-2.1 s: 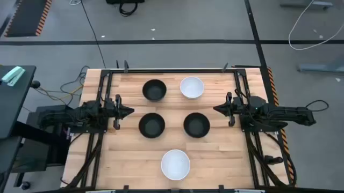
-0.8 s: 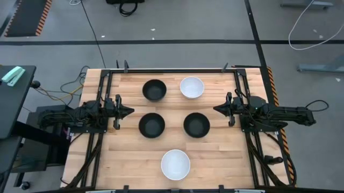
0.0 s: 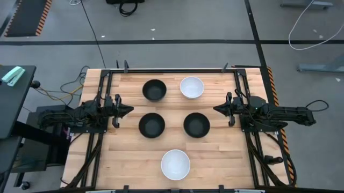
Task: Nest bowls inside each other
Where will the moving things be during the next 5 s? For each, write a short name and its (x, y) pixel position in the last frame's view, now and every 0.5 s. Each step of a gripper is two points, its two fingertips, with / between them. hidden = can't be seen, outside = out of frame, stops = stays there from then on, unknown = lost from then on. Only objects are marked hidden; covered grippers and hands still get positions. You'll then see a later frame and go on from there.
white bowl: (192, 87) (192, 87) (192, 87) (192, 87) (192, 87) (192, 87) (192, 87) (192, 87) (192, 88) (192, 88) (197, 93)
robot's left gripper: (134, 107)/(134, 108) (131, 98)/(131, 98) (119, 86)/(118, 87) (116, 81)/(117, 82) (119, 76)/(122, 78) (123, 79)/(125, 80) (126, 79)/(128, 80) (129, 80)/(132, 81) stops
robot's right gripper: (213, 108)/(213, 107) (214, 106)/(214, 106) (222, 90)/(222, 90) (223, 84)/(223, 84) (218, 70)/(220, 68) (207, 72)/(210, 71) (205, 80)/(208, 78) (201, 85)/(204, 84) (200, 87)/(202, 85) (199, 86)/(200, 86) (206, 84)/(206, 84)

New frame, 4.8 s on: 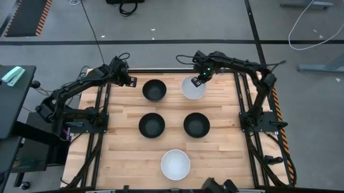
white bowl: (193, 88) (201, 101) (198, 119) (196, 126) stops
robot's left gripper: (130, 81)/(133, 82) (131, 82)/(133, 82) (131, 82)/(133, 82) (130, 83)/(132, 83) (131, 84)/(133, 84) (132, 83)/(134, 84) (137, 86)/(140, 86) (141, 83)/(145, 84) (141, 86)/(145, 87) (144, 88)/(148, 89) (147, 93)/(149, 94)
robot's right gripper: (202, 83)/(202, 83) (208, 95)/(208, 95) (204, 110)/(204, 110) (200, 116)/(200, 116) (200, 120)/(200, 119) (199, 119)/(200, 117) (201, 114)/(202, 112) (204, 105)/(205, 103) stops

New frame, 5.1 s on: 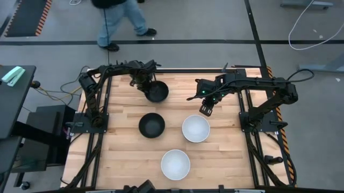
black bowl: (157, 92) (157, 91) (150, 96) (150, 113) (153, 117) (153, 123) (154, 127) (156, 126) (156, 121) (161, 118) (170, 120)
black bowl: (152, 125) (152, 125) (152, 125) (152, 125) (152, 125) (152, 125) (154, 128) (156, 127) (156, 122) (161, 120) (170, 121)
robot's left gripper: (148, 93)/(149, 94) (150, 88)/(150, 89) (142, 93)/(142, 93) (142, 108)/(142, 108) (144, 111)/(145, 111) (144, 119)/(144, 119) (147, 123)/(147, 123) (147, 120)/(150, 122) (148, 116)/(152, 118) (157, 115)/(161, 117) (163, 115)/(167, 117)
robot's right gripper: (204, 106)/(205, 103) (204, 105)/(205, 103) (214, 106)/(216, 104) (219, 108)/(220, 106) (219, 112)/(220, 110) (219, 114)/(220, 111) (218, 114)/(219, 111) (218, 114)/(219, 111) (216, 114)/(217, 111) (214, 114)/(215, 111) (212, 115)/(213, 113)

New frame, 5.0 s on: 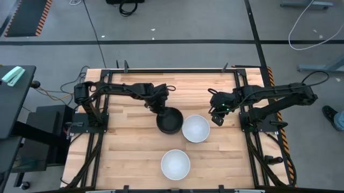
robot's left gripper: (163, 115)/(167, 117) (163, 110)/(166, 113) (166, 107)/(170, 109) (167, 110)/(169, 112) (168, 113)/(168, 113) (167, 115)/(167, 115) (168, 118)/(168, 118) (172, 114)/(172, 115) (169, 108)/(170, 108) (169, 104)/(169, 104) (158, 95)/(159, 96)

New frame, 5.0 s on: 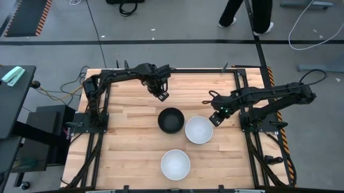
white bowl: (199, 130) (199, 130) (198, 130) (198, 130) (197, 132) (199, 135) (197, 129) (188, 113) (178, 109) (175, 117) (176, 120)
robot's left gripper: (158, 95)/(159, 96) (155, 89)/(156, 90) (155, 89)/(156, 89) (155, 89)/(156, 90) (155, 89)/(156, 90) (155, 89)/(155, 89) (152, 85)/(152, 85) (149, 83)/(149, 83) (141, 92)/(142, 93) (144, 93)/(144, 93) (146, 91)/(146, 92)
robot's right gripper: (214, 120)/(216, 119) (212, 125)/(214, 123) (209, 125)/(211, 123) (208, 127)/(209, 125) (205, 129)/(207, 127) (205, 126)/(205, 126) (202, 122)/(202, 121) (195, 101)/(195, 100) (181, 98)/(181, 98) (178, 109)/(178, 108) (181, 112)/(181, 112)

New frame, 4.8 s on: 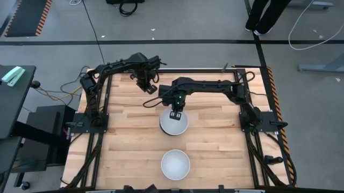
robot's left gripper: (146, 91)/(146, 91) (147, 91)/(147, 91) (147, 91)/(148, 91) (148, 90)/(149, 91) (149, 90)/(149, 90) (149, 90)/(149, 90) (148, 91)/(148, 92) (144, 99)/(144, 99) (139, 99)/(139, 99) (145, 117)/(146, 118) (155, 142)/(157, 144)
robot's right gripper: (177, 112)/(177, 111) (182, 110)/(182, 109) (182, 111)/(182, 109) (184, 106)/(185, 102) (178, 111)/(178, 111) (177, 108)/(177, 108) (181, 108)/(181, 107) (193, 93)/(193, 92) (208, 89)/(208, 88) (220, 95)/(220, 95) (220, 101)/(221, 100)

